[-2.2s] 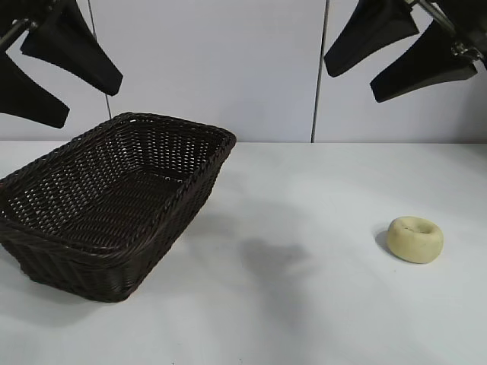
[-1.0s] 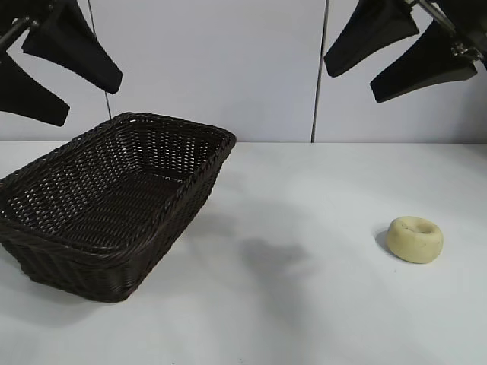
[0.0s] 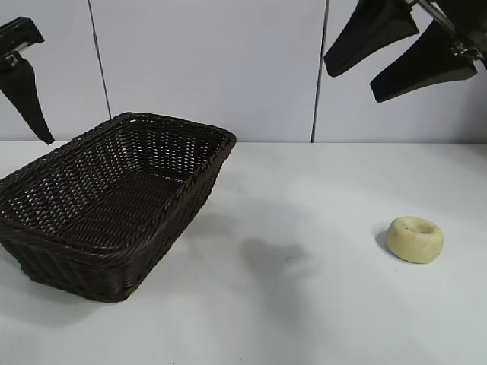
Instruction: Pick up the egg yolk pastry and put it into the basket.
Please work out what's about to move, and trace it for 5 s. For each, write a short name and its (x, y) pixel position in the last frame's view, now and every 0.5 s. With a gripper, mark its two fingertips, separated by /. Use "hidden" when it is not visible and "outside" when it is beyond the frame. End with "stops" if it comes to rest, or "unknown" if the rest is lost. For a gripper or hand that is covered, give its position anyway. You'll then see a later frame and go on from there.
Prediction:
dark brown wicker basket: (113, 203) (113, 203) (113, 203) (113, 203) (129, 197) (151, 188) (173, 178) (191, 178) (205, 205) (199, 219) (199, 224)
left gripper: (51, 143)/(0, 163) (47, 158)/(0, 189) (54, 194)/(0, 243) (63, 229)/(5, 290) (69, 226)/(25, 274) (70, 210)/(44, 243) (72, 193)/(58, 211) (87, 181)/(61, 191) (108, 197)/(82, 203) (107, 206)/(82, 210) (120, 203)/(73, 206)

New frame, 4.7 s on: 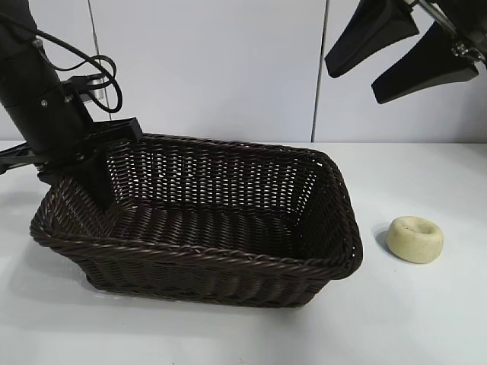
left gripper: (107, 208)/(82, 211) (130, 200)/(66, 202) (103, 154)/(40, 153) (40, 132)/(12, 130) outside outside outside outside outside outside outside
right gripper: (330, 75)/(377, 101) (330, 75)/(377, 101) (330, 75)/(377, 101) (330, 75)/(377, 101) (330, 75)/(377, 102) (330, 77)/(377, 103) (330, 77)/(377, 103) (338, 86)/(387, 111) (382, 115)/(438, 134) (432, 133)/(482, 151) (423, 169)/(474, 188)

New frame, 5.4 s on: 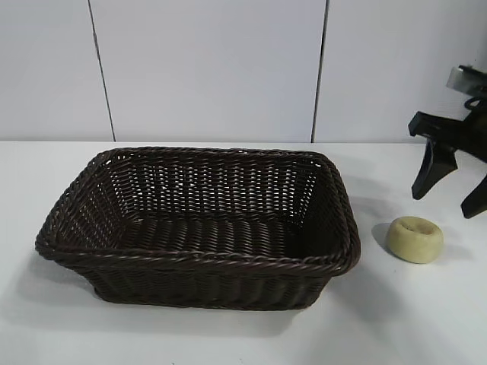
pale yellow egg yolk pastry: (415, 240) (416, 239) (419, 192) (394, 140) (291, 126) (210, 176) (199, 222) (199, 230) (203, 230) stops
right gripper: (415, 198)/(466, 217) (403, 225)/(444, 239) (411, 185)/(437, 187) (386, 134)/(410, 131) (284, 121)/(310, 116) (204, 172)/(228, 166) (186, 212)/(215, 212) (172, 172)/(218, 180) (240, 121)/(294, 129) (371, 117)/(425, 120) (459, 146)/(485, 145)

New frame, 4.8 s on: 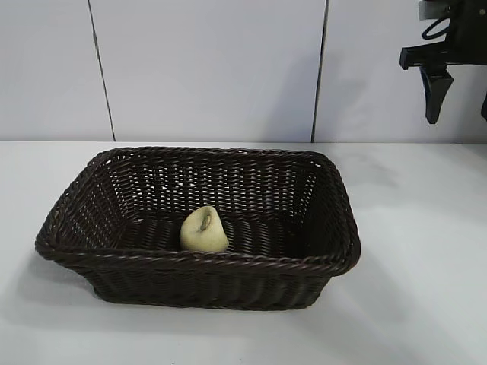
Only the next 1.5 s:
right gripper: (431, 123)/(485, 122) (485, 168)/(485, 169) outside outside

